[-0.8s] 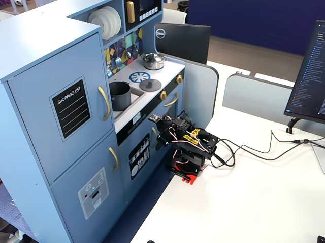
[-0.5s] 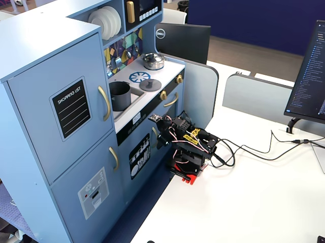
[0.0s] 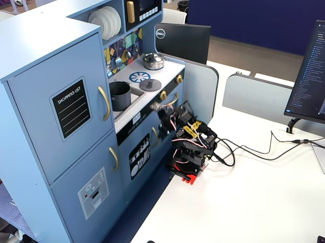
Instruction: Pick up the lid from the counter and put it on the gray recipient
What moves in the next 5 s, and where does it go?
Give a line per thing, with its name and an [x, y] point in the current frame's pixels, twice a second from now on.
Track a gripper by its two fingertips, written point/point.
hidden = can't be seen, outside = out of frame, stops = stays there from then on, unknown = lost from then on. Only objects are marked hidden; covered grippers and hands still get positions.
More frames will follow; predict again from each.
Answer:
gray round lid: [150, 85] [150, 85] [150, 85] [150, 85] [150, 86] [151, 85] [151, 82] [139, 76] [128, 77] [123, 84] [120, 88]
black robot gripper: [160, 141]/[162, 140] [151, 90]/[157, 88] [148, 87]/[156, 84] [144, 84]/[154, 81] [143, 84]/[153, 81] [146, 84]/[151, 82] [148, 80]/[151, 79] [136, 74]/[139, 72] [124, 76]/[127, 73] [119, 83]/[122, 80] [115, 87]/[118, 84]

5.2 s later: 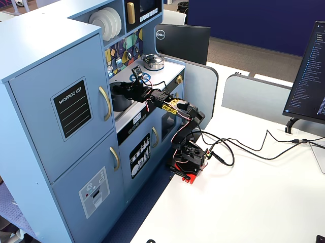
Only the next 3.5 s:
black robot gripper: [113, 88]/[116, 85] [112, 89]/[116, 85] [112, 89]/[117, 83] [116, 92]/[124, 83] [142, 105]/[146, 101] [156, 142]/[158, 141] [157, 149]/[159, 148] [157, 149]/[159, 148]

